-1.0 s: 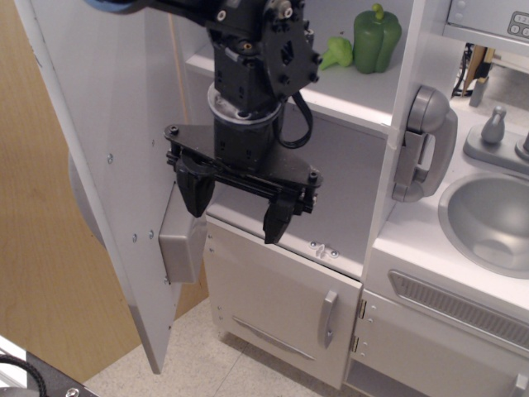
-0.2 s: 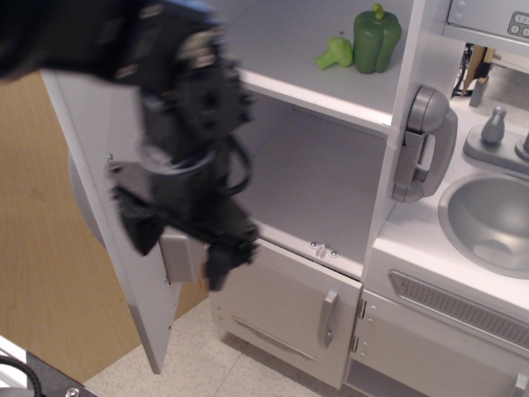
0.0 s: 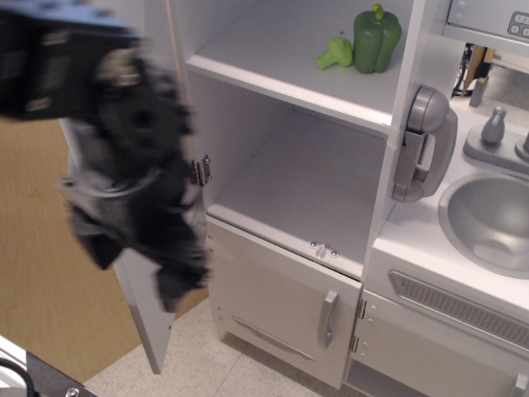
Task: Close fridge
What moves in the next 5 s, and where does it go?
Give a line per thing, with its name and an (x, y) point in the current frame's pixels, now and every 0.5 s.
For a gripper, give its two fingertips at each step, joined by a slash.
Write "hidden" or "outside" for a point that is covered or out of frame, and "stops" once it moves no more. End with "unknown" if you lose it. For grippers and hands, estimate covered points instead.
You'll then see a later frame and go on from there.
white toy fridge door: (126, 136) (126, 136) (126, 136) (130, 137) (165, 141) (227, 134) (253, 128) (269, 124) (284, 117) (291, 110) (293, 104)
black robot gripper: (104, 268)/(169, 311) (32, 254)/(82, 297) (0, 198)/(17, 234) (0, 170)/(42, 197) (50, 157)/(106, 178) (129, 148)/(189, 163) (168, 133)/(230, 146) (198, 118)/(260, 127) (221, 100)/(283, 106) (232, 90)/(295, 94) (238, 80)/(300, 84)

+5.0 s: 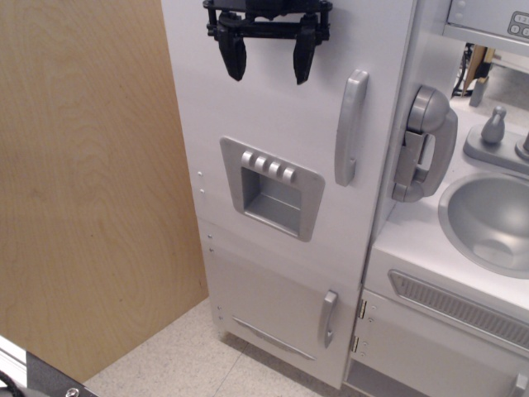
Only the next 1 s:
black robot gripper: (238, 80)/(300, 84) (237, 86)/(300, 91) (221, 105)/(285, 113)

